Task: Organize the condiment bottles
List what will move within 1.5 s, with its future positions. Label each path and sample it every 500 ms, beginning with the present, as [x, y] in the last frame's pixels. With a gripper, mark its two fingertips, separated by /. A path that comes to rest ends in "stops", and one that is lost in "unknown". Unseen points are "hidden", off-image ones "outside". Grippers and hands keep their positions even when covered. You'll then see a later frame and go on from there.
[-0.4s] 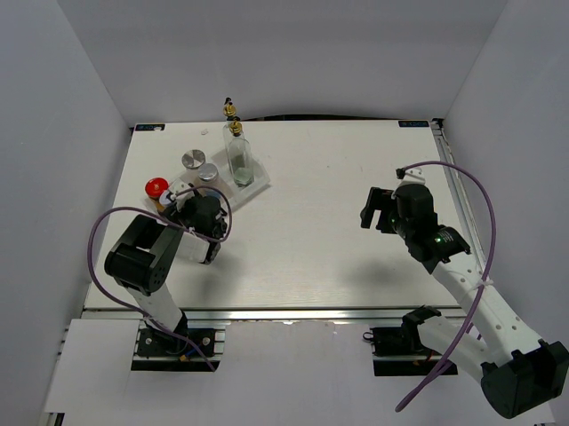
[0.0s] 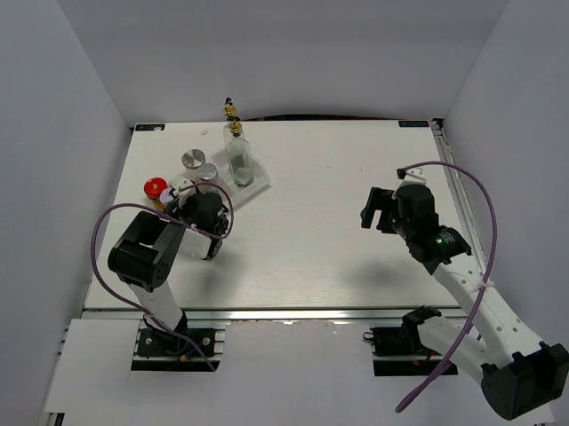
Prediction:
robot's left gripper: [164, 207]/[179, 192] [162, 205]/[176, 189] [161, 206]/[176, 189] [156, 188]/[176, 165]

